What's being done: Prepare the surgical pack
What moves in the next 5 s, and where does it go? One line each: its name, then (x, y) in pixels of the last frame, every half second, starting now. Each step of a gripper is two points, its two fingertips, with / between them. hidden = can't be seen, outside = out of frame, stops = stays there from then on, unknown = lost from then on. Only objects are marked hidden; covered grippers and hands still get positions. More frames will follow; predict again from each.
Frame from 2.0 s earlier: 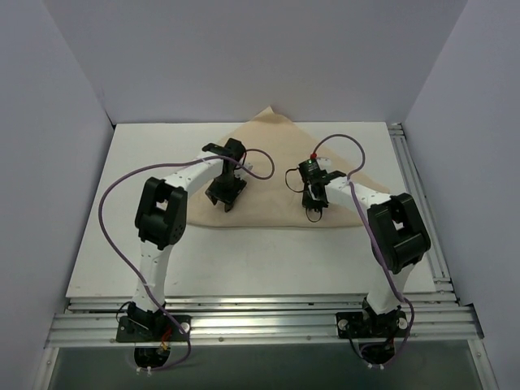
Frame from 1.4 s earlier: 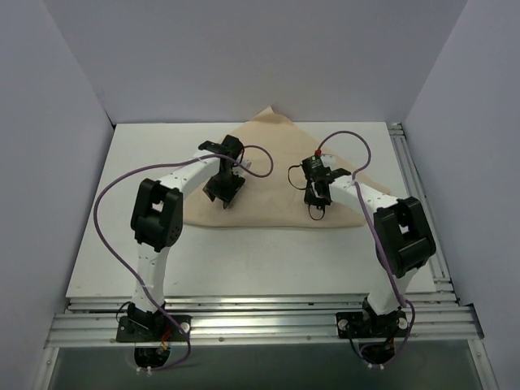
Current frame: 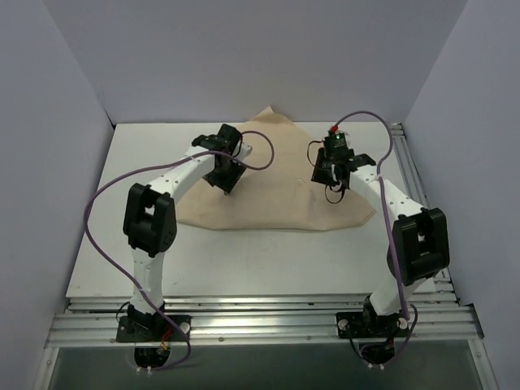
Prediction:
robot's left gripper: (214, 186)/(228, 194) (212, 177)/(226, 186) (203, 180)/(217, 188) (200, 180)/(215, 189) (198, 179)/(212, 188) (196, 172)/(211, 181) (219, 159)/(233, 167) (244, 152)/(255, 158) (251, 169)/(261, 173) (249, 168)/(260, 172) (247, 165)/(258, 170)
robot's right gripper: (313, 179)/(317, 180) (270, 161)/(283, 164) (267, 174)/(271, 177) (266, 167)/(266, 167) (271, 170)/(271, 170) (270, 166)/(270, 166) (268, 158)/(275, 162) (287, 143)/(287, 143) (274, 166)/(274, 166) (276, 170)/(276, 170) (292, 159)/(292, 159)

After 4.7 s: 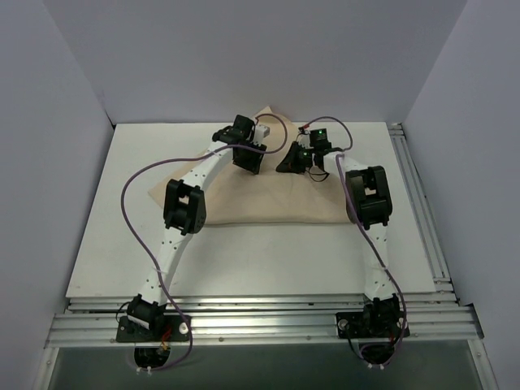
robot's left gripper: (248, 167)/(258, 172) (248, 165)/(259, 171) (250, 166)/(261, 171) (250, 166)/(262, 171) (250, 165)/(262, 171) (251, 165)/(262, 171) (250, 165)/(261, 171) (248, 153)/(261, 160) (222, 142)/(234, 150) (214, 211)/(223, 217) (213, 208)/(222, 214)
robot's right gripper: (277, 168)/(277, 168) (311, 162)/(311, 162) (302, 203)/(302, 203) (312, 189)/(312, 189) (312, 208)/(312, 208) (314, 210)/(314, 210) (343, 214)/(343, 214) (351, 193)/(351, 193) (328, 190)/(328, 190) (323, 199)/(323, 199) (323, 201)/(323, 201)

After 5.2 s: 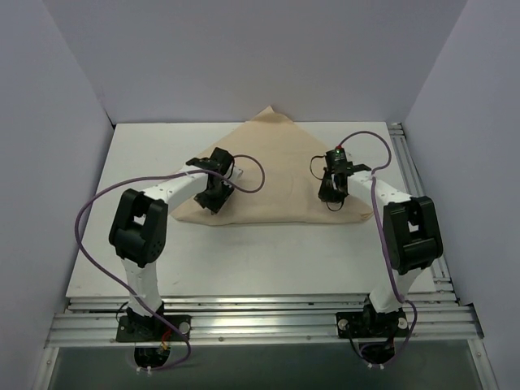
robot's left gripper: (204, 207)/(214, 213) (193, 211)/(203, 217) (178, 192)/(195, 199) (132, 188)/(156, 186) (147, 194)/(163, 191) (159, 195)/(159, 195) (161, 177)/(161, 177) (208, 156)/(209, 156) (208, 168)/(208, 168) (202, 168)/(202, 168) (197, 167)/(197, 167)
robot's right gripper: (323, 199)/(323, 199) (323, 205)/(323, 205) (336, 200)/(336, 200) (347, 190)/(347, 190) (338, 195)/(338, 195) (333, 194)/(333, 194) (324, 192)/(324, 192) (327, 190)/(327, 190) (381, 187)/(395, 200) (380, 191)/(386, 197) (378, 193)/(378, 193)

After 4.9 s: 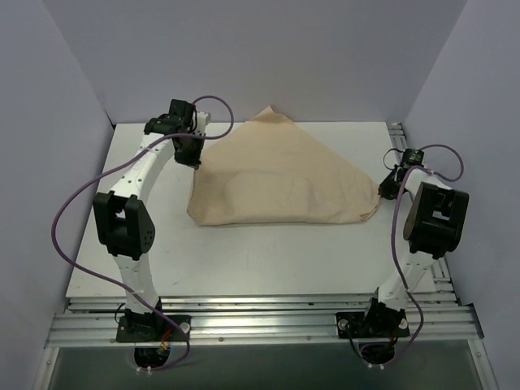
beige wrapping cloth: (275, 177) (263, 175) (253, 174) (245, 173) (239, 172) (240, 172) (242, 172) (248, 171) (252, 171) stops
robot's left gripper: (197, 167)/(197, 167) (193, 174)/(193, 174) (190, 176)/(191, 176) (190, 177)/(190, 177) (190, 176)/(190, 176) (195, 165)/(195, 165) (200, 162)/(200, 162) (227, 156)/(227, 156) (264, 170)/(264, 170) (277, 171)/(277, 171) (278, 184)/(281, 184)
robot's right gripper: (379, 193)/(379, 193) (320, 172)/(320, 172) (263, 170)/(263, 170) (236, 174)/(236, 174) (222, 184)/(222, 184) (214, 183)/(221, 186) (237, 153)/(252, 158) (286, 182)/(300, 189) (277, 183)/(284, 187) (276, 182)/(283, 185) (279, 181)/(288, 187)

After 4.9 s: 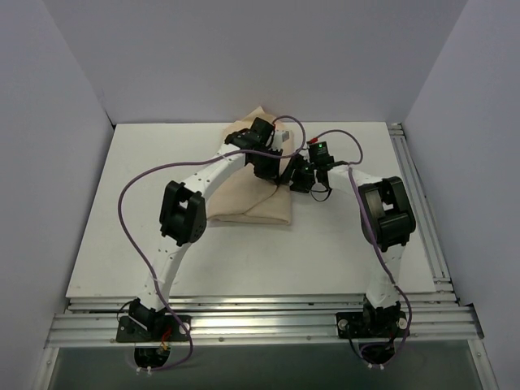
robot's left gripper: (279, 183)/(280, 183) (279, 174)/(294, 178) (251, 145)/(267, 151) (207, 168)/(224, 172) (204, 155)/(220, 159) (219, 144)/(223, 145) (221, 162)/(225, 162) (220, 159)/(227, 160) (199, 154)/(211, 154) (202, 180)/(214, 181) (201, 177)/(213, 178)
robot's right gripper: (278, 182)/(287, 187) (291, 175)/(301, 182) (282, 169)/(293, 175) (277, 175)/(280, 176) (288, 177)/(288, 177) (289, 149)/(290, 149) (283, 161)/(283, 161) (282, 156)/(285, 159) (283, 162)/(290, 165) (271, 177)/(277, 179) (282, 178)/(282, 178)

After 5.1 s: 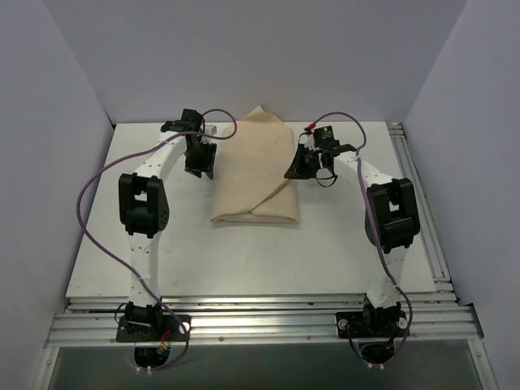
beige wrapping cloth: (257, 170) (265, 170) (265, 170) (266, 172) (255, 195) (259, 205) stops
robot's left gripper: (201, 177)/(213, 178) (203, 177)/(215, 179) (206, 176)/(218, 178) (207, 176)/(219, 178) (200, 171)/(213, 174) (204, 189)/(215, 192) (207, 185)/(218, 187) (221, 188)/(229, 189) (223, 171)/(230, 173) (219, 171)/(227, 172) (208, 162)/(219, 162)
robot's right gripper: (286, 176)/(286, 176) (297, 183)/(299, 183) (298, 185)/(307, 187) (295, 191)/(297, 192) (287, 214)/(289, 214) (291, 223)/(299, 224) (299, 172)/(301, 172) (290, 186)/(290, 186) (291, 161)/(291, 161) (288, 163)/(288, 163) (295, 145)/(300, 148)

